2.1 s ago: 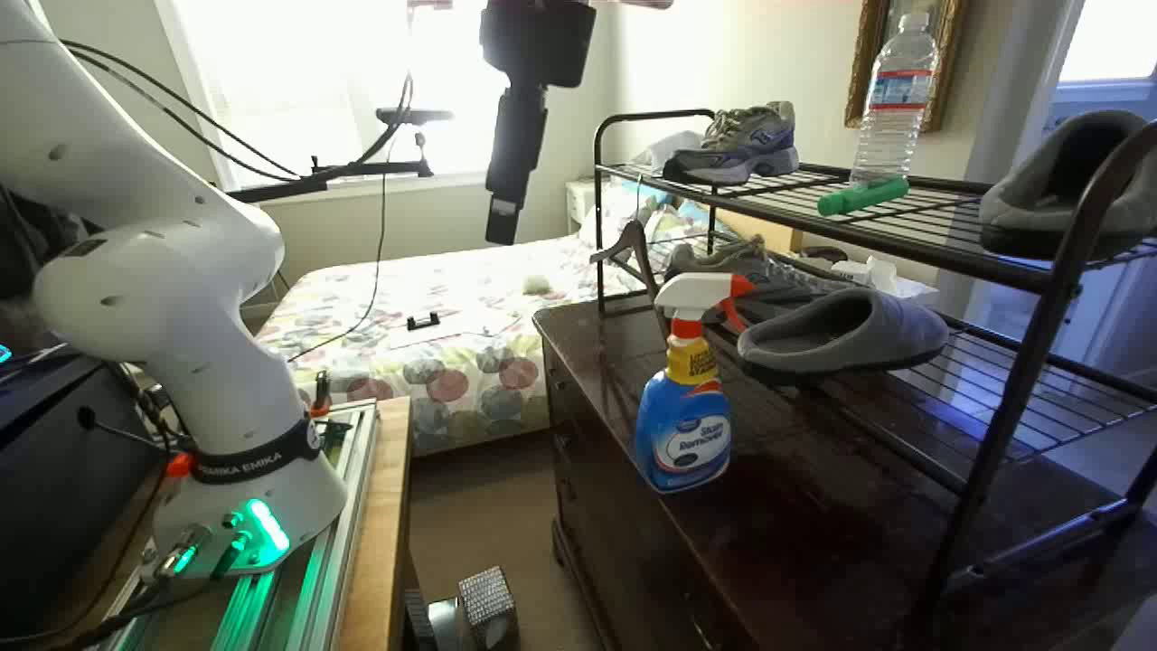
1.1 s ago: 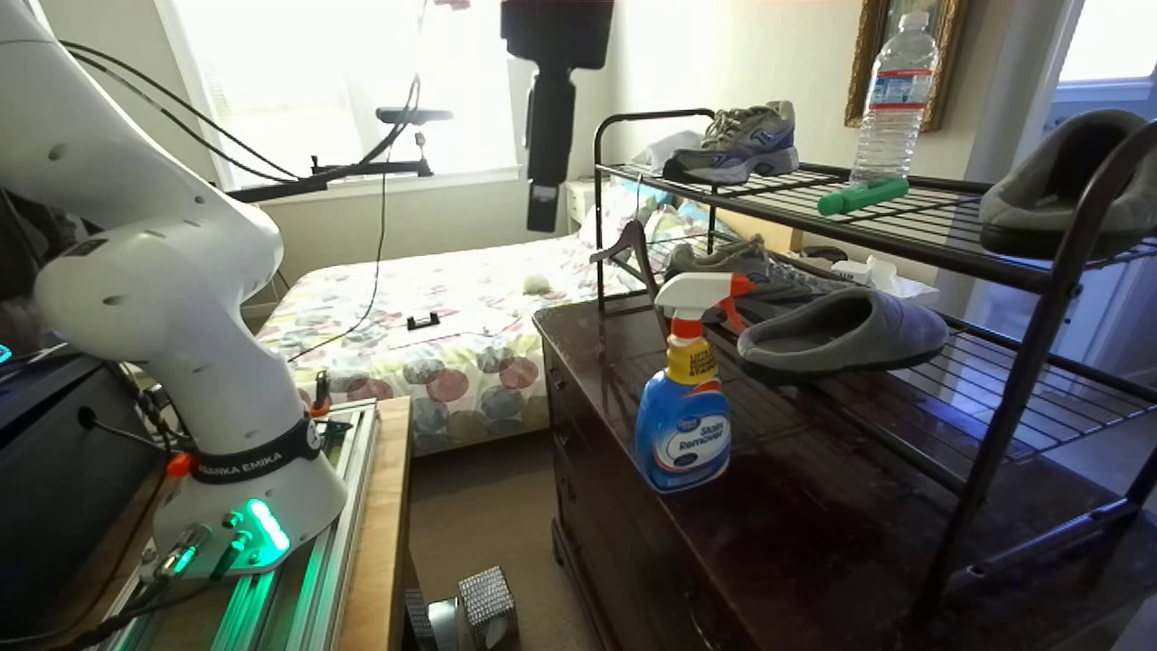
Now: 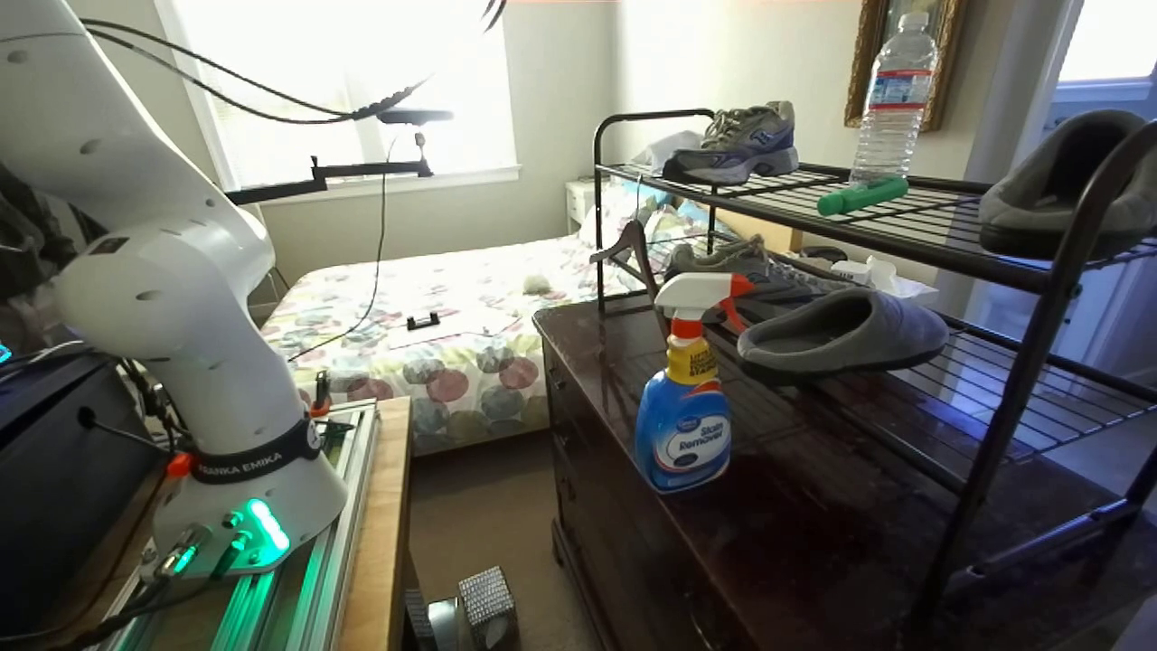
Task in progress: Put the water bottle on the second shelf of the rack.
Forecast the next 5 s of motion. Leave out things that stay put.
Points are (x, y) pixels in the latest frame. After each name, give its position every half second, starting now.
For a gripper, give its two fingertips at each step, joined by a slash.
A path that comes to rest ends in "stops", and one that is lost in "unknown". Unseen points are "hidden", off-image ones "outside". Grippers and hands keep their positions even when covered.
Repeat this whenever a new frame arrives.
clear plastic water bottle: (895, 107) (895, 107) (895, 107) (895, 107) (895, 107) (895, 107) (895, 107) (895, 107) (893, 107) (895, 100) (873, 13)
gripper: outside outside outside outside outside outside/(883, 16) outside/(874, 16) (940, 7)/(885, 25) (929, 18)/(893, 29) (924, 17)/(898, 25) outside

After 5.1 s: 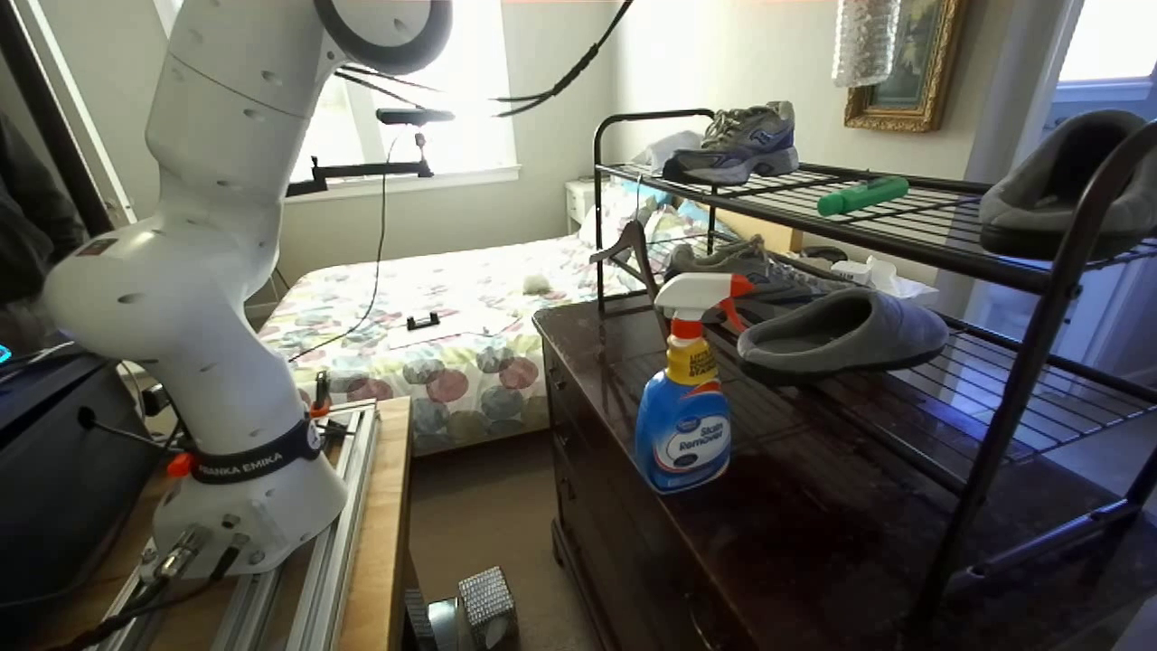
clear plastic water bottle: (870, 0) (844, 0) (819, 0) (807, 0) (971, 1) (1013, 19) (856, 66) (828, 49) (950, 14) (975, 26) (1051, 121)

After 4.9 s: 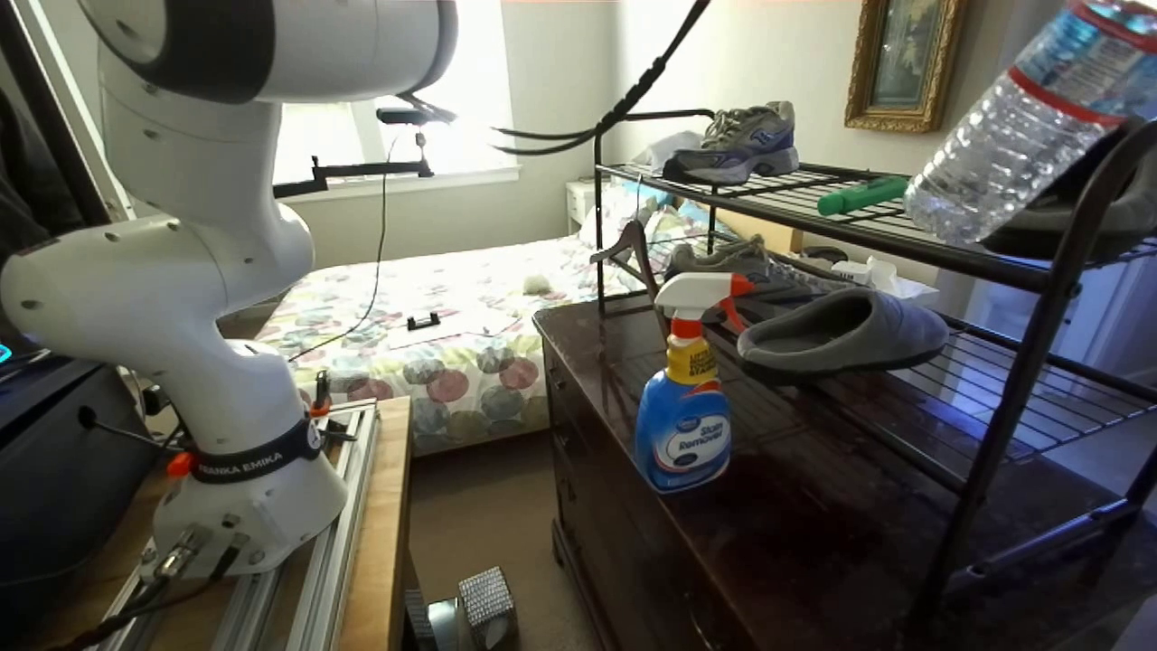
clear plastic water bottle: (1054, 109) (1036, 204) (1123, 280) (1152, 369) (1152, 405) (1147, 426) (1142, 442) (1139, 411) (1122, 395) (1102, 401) (1096, 403)

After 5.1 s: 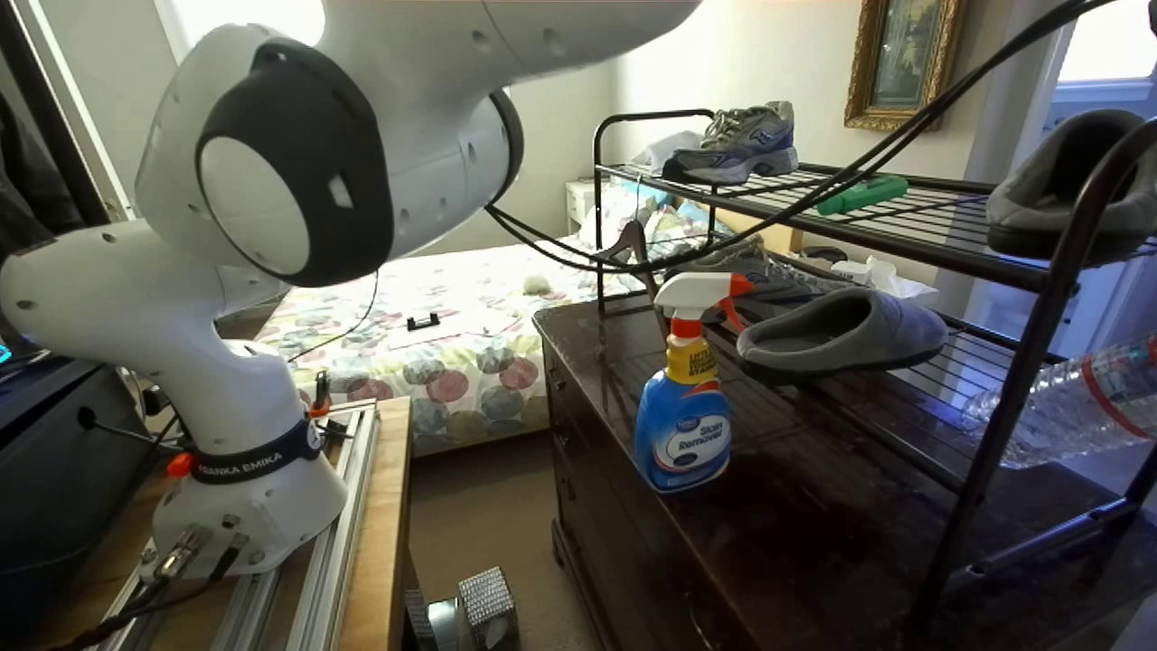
clear plastic water bottle: (1096, 403) (1065, 365) (1043, 363) (1012, 368) (983, 360) (982, 360) (987, 375) (992, 391) (985, 398) (978, 404) (972, 407)
gripper: outside outside outside outside (1123, 365)/(1117, 331) (1119, 364)/(1114, 331) (1126, 403)/(1131, 369) (1121, 443)/(1137, 412) (1097, 469)/(1118, 442) (1086, 478)/(1109, 453) (1069, 496)/(1095, 474)

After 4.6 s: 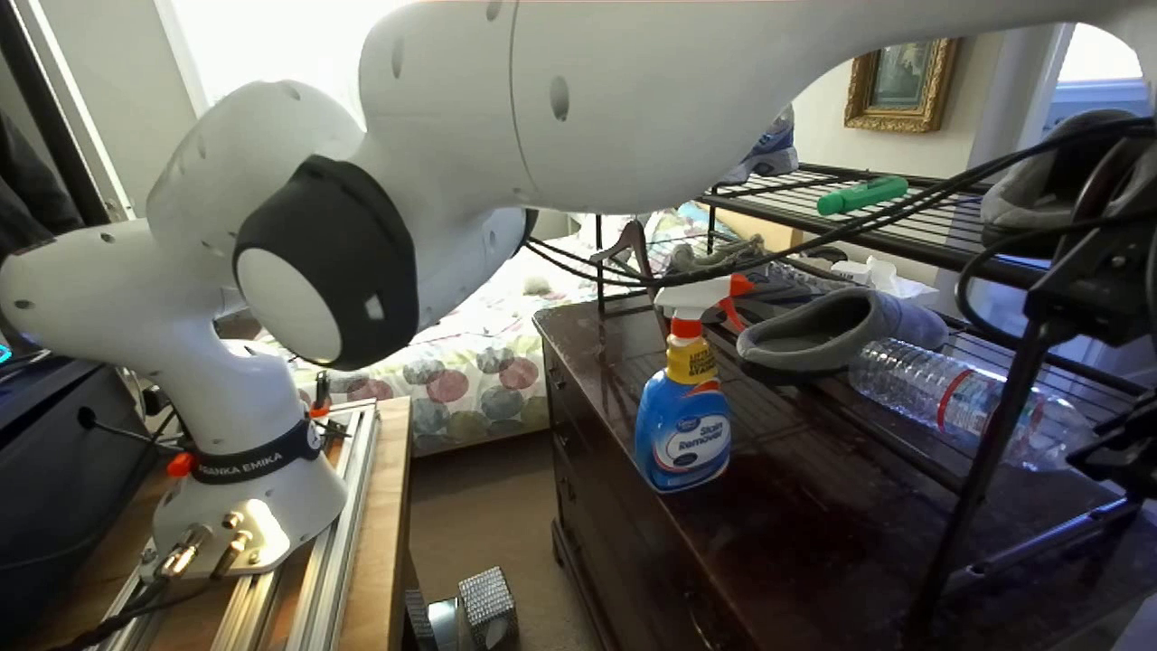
gripper: (1083, 481)/(1107, 456) (1069, 496)/(1095, 474) (1067, 496)/(1094, 474) (1050, 502)/(1092, 470) (1025, 520)/(1106, 457) (1041, 495)/(1126, 427) (1089, 458)/outside outside outside outside outside

